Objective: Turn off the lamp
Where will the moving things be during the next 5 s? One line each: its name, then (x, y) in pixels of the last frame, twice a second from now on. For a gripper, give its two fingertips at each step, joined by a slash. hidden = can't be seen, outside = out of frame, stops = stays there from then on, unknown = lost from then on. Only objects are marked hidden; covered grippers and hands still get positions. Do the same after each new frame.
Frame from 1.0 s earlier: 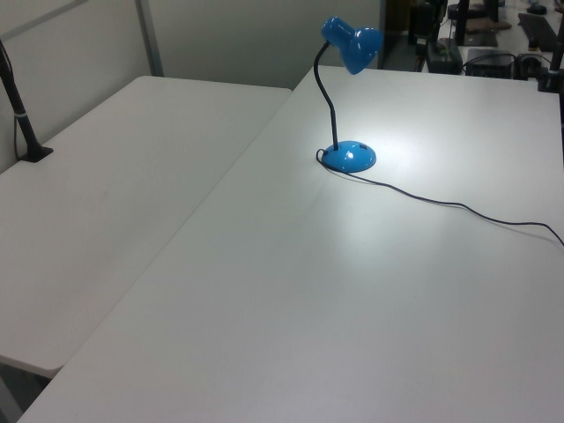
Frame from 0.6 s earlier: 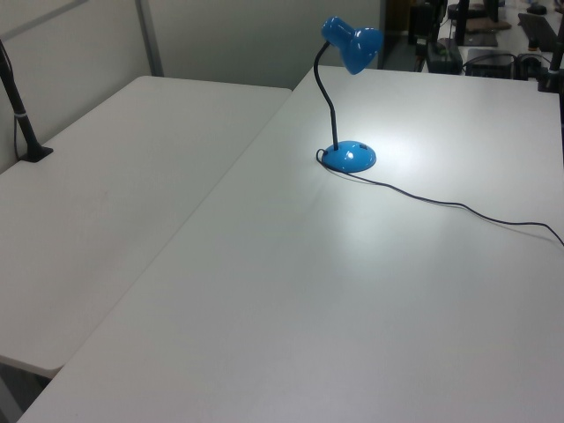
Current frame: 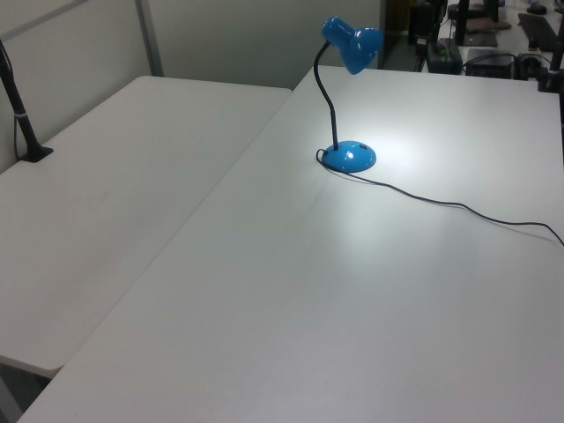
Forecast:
gripper: (431, 41)/(421, 55) (432, 49)/(436, 64) (425, 79)/(428, 90) (402, 111)/(402, 111) (382, 131)/(382, 131) (372, 139)/(372, 140) (368, 146)/(368, 146) (367, 146)/(367, 146) (368, 148)/(368, 148) (406, 133)/(405, 135) (439, 71)/(439, 80)

